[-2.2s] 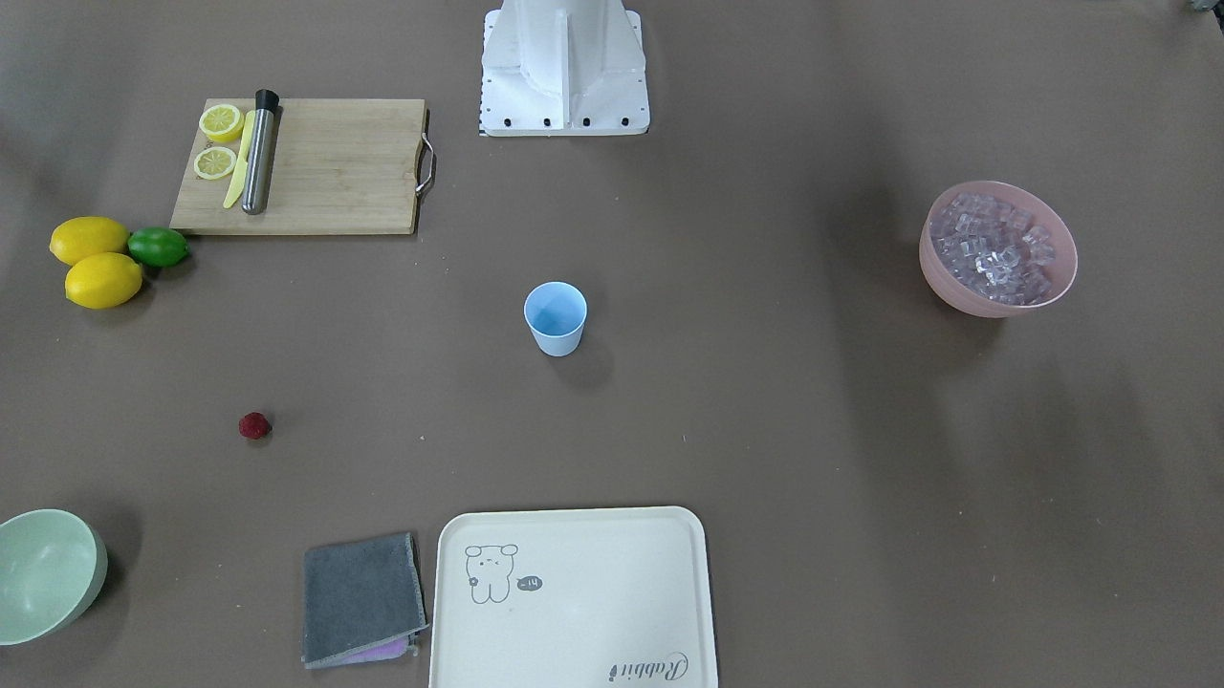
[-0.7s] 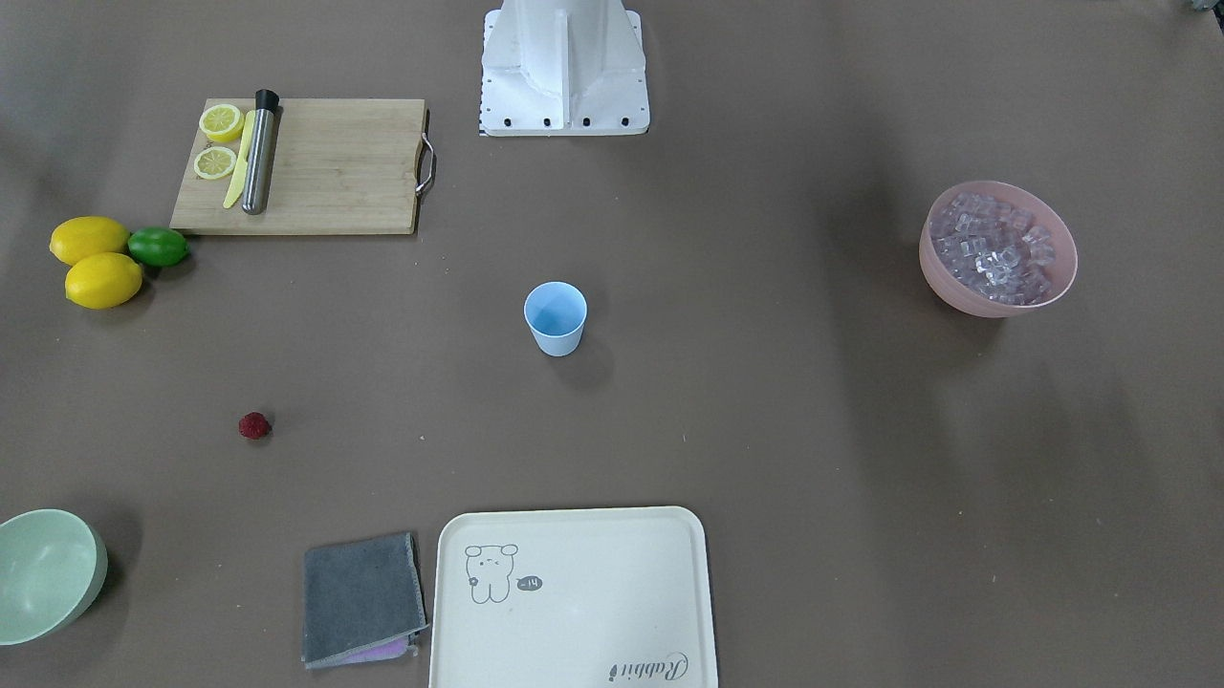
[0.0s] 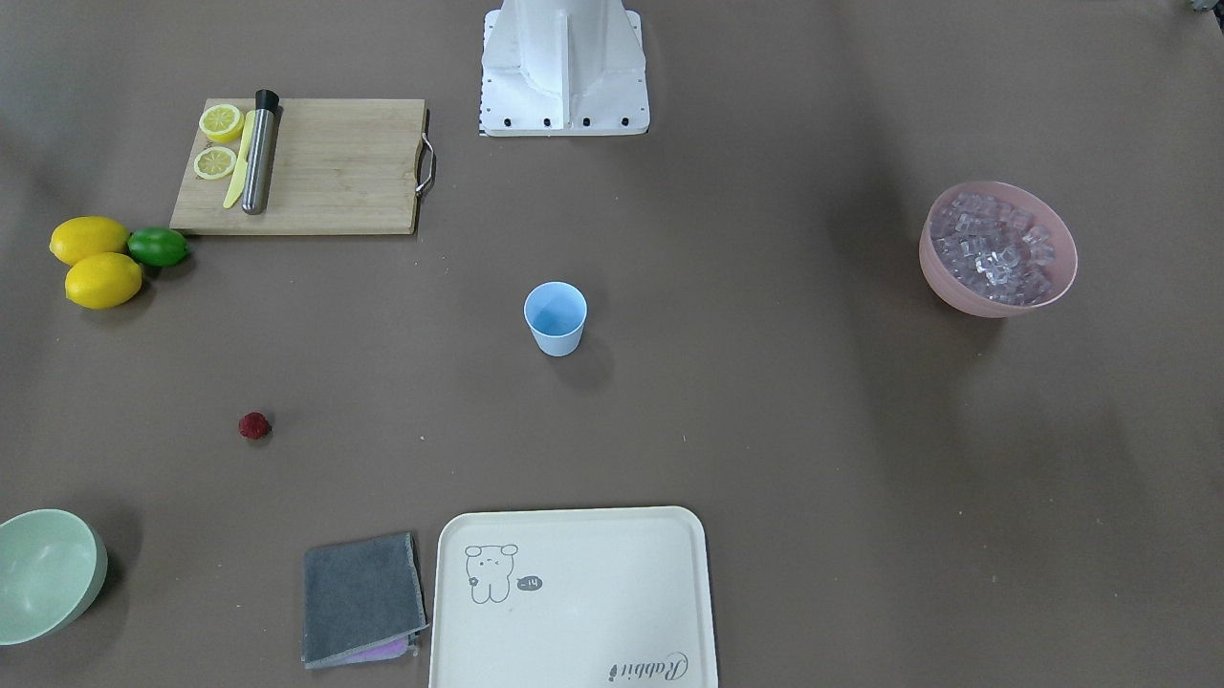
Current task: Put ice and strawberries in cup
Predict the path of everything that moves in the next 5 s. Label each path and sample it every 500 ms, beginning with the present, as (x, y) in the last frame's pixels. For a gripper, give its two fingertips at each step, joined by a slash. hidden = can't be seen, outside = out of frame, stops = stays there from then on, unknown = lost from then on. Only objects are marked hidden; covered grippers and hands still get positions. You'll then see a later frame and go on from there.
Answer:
robot's left gripper: outside outside outside/(1200, 251) (1172, 295)/(1103, 271) (1103, 283)/(1033, 264) (1065, 270)/(999, 252) (1045, 258)/(989, 240) (1032, 260)/(994, 248) (1041, 265)/(1002, 254) (1034, 265)/(996, 253) (1028, 265)/(993, 253)

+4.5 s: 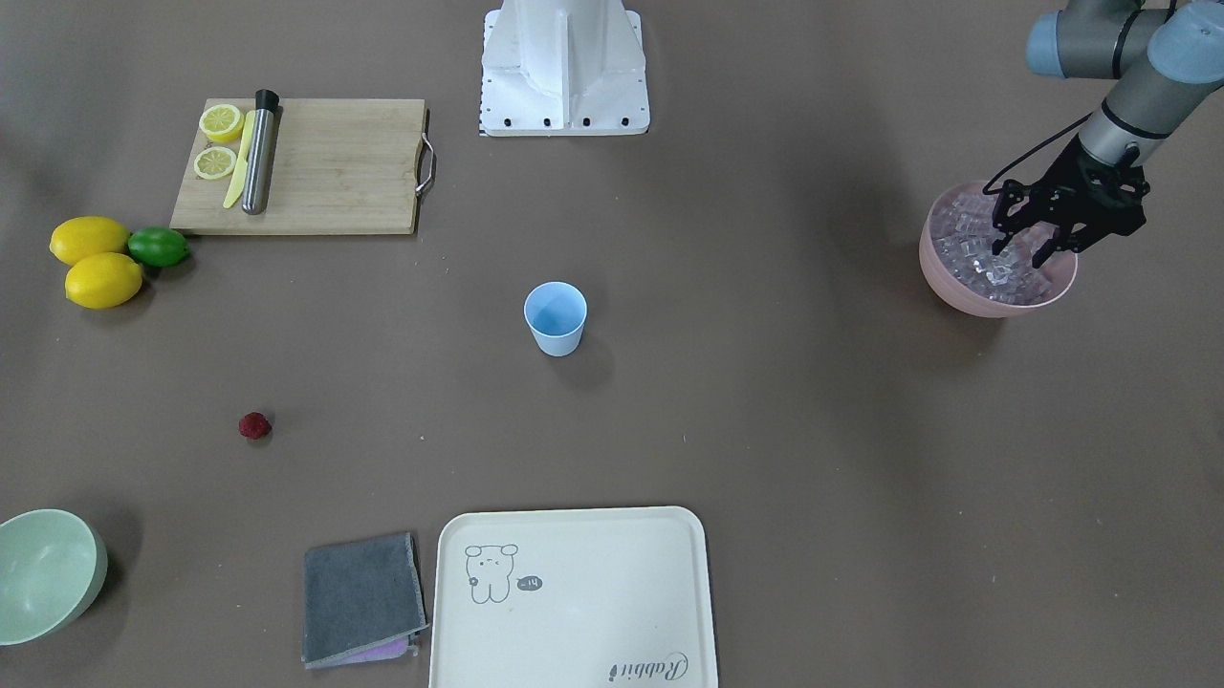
small clear ice cube: (1006, 252) (1006, 252) (1006, 252) (1006, 250) (1006, 249) (1009, 261) (1017, 259) (1025, 253) (1023, 250) (941, 268) (858, 285)
robot's left gripper: (1034, 265)/(996, 253) (1028, 265)/(993, 253) (1015, 264)/(989, 254) (1000, 258)/(1000, 258) (1001, 252)/(1000, 252) (1007, 263)/(1007, 263) (1014, 280)/(1013, 280) (1020, 267)/(1019, 267) (1028, 256)/(1027, 256) (991, 278)/(991, 278) (889, 287)/(889, 287)

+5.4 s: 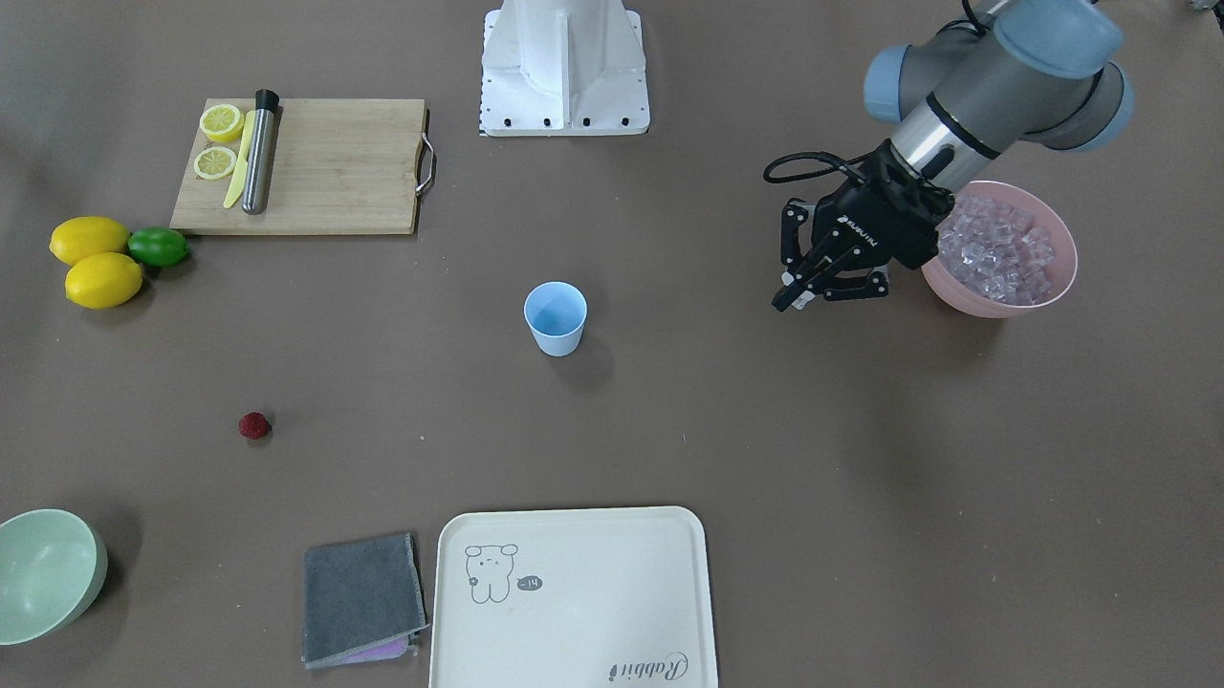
small clear ice cube: (786, 300) (718, 286) (650, 272) (601, 276) (567, 296) (537, 313) (537, 312) (541, 314) (548, 319) stops
robot's left gripper: (779, 305)/(779, 305) (706, 303)/(706, 303) (633, 279)/(633, 278) (552, 267)/(552, 267) (519, 289)/(519, 289) (529, 324)/(529, 323) (528, 322)/(528, 322) (534, 314)/(534, 314) (537, 313)/(524, 302) (563, 316)/(507, 272) (637, 309)/(571, 272)

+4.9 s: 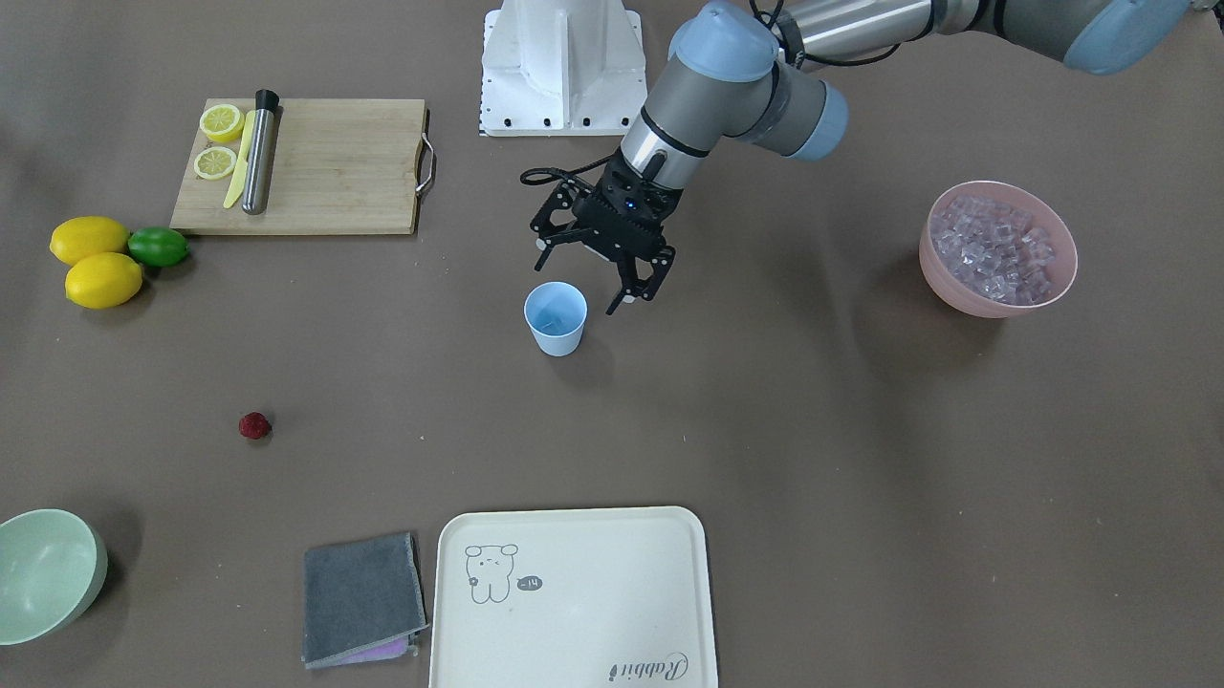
robot's left gripper: (609, 310)/(545, 270) (770, 303)/(701, 270) (957, 294)/(883, 263) (1061, 270)/(987, 244) (1083, 258)/(1013, 235) (1039, 259)/(979, 238) (1019, 258)/(964, 236) (1009, 258)/(961, 237) (996, 258)/(958, 241) (982, 255)/(963, 247) (969, 249)/(969, 249)

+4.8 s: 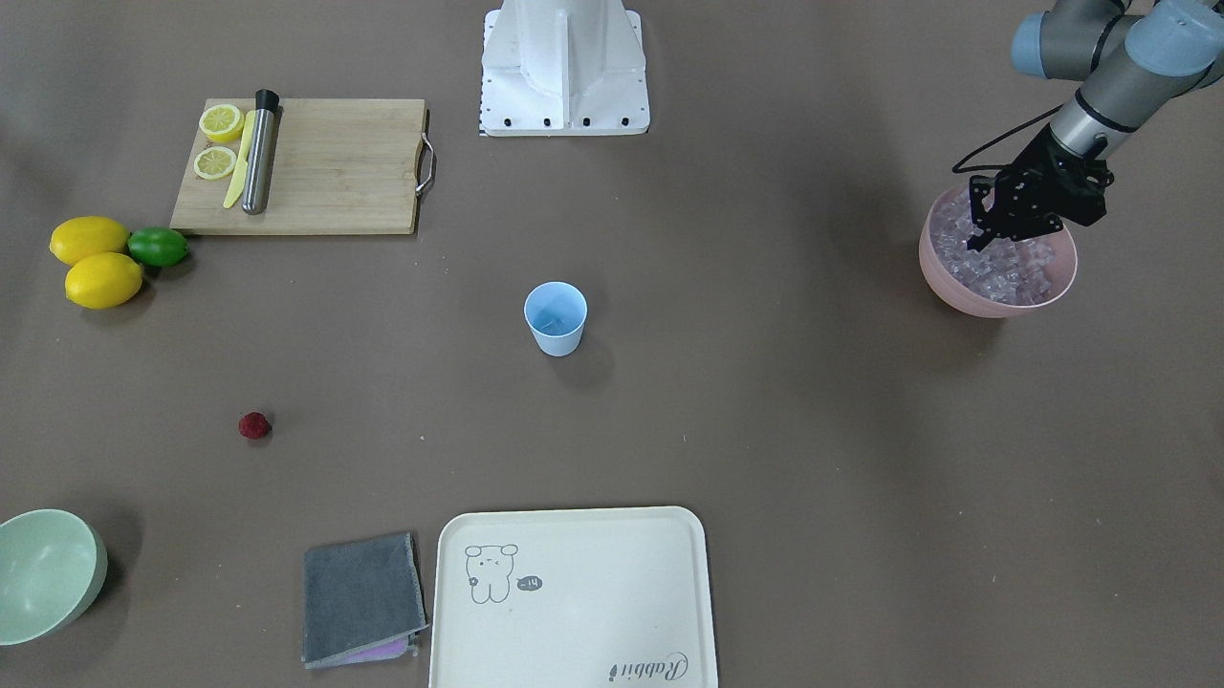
robot's left gripper: (971, 251)/(970, 250) (965, 245)/(965, 244) (970, 250)/(960, 245) (999, 261)/(953, 238) (1006, 270)/(962, 250) (1003, 270)/(965, 254) (999, 268)/(962, 252) (991, 267)/(955, 250) (987, 267)/(955, 252) (979, 265)/(960, 256) (976, 264)/(958, 255)

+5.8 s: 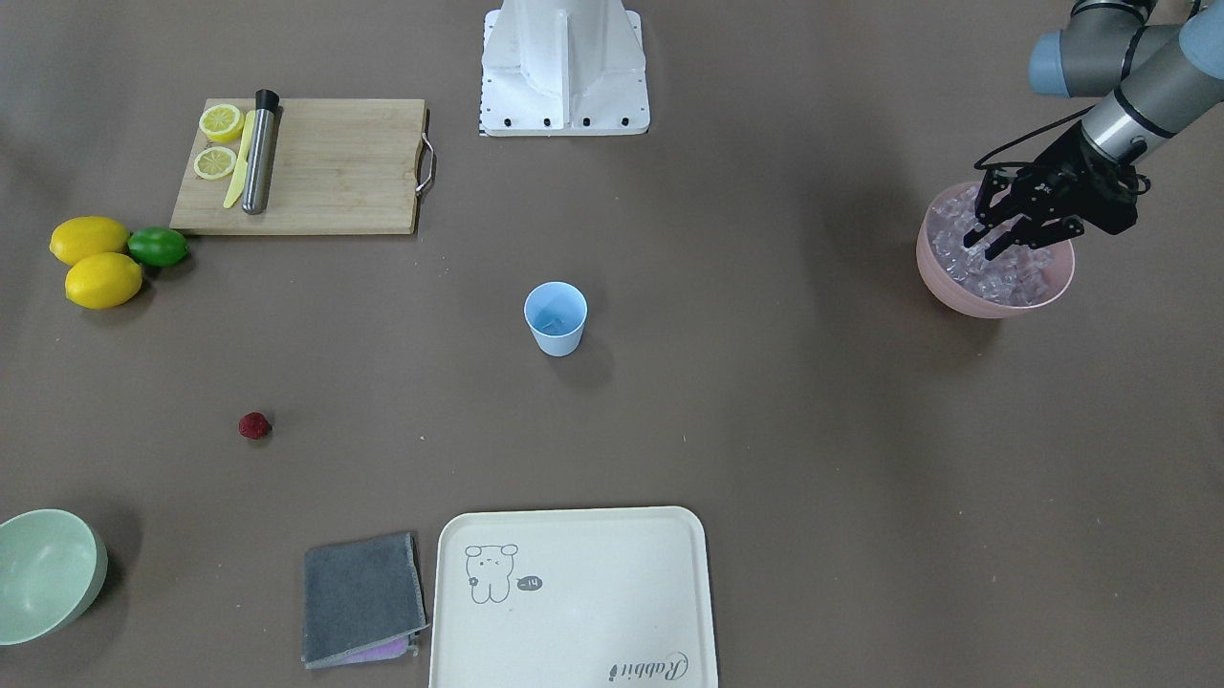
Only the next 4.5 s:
clear ice cube: (979, 248) (898, 254) (783, 269) (669, 285) (590, 290) (565, 296) (552, 303) (556, 314) stops
robot's left gripper: (985, 254)/(967, 244) (976, 254)/(959, 241) (858, 280)/(841, 266) (675, 292)/(656, 279) (597, 301)/(578, 289) (566, 298)/(547, 286) (559, 309)/(539, 298) (581, 317)/(531, 289) (682, 325)/(620, 292) (847, 297)/(778, 268)

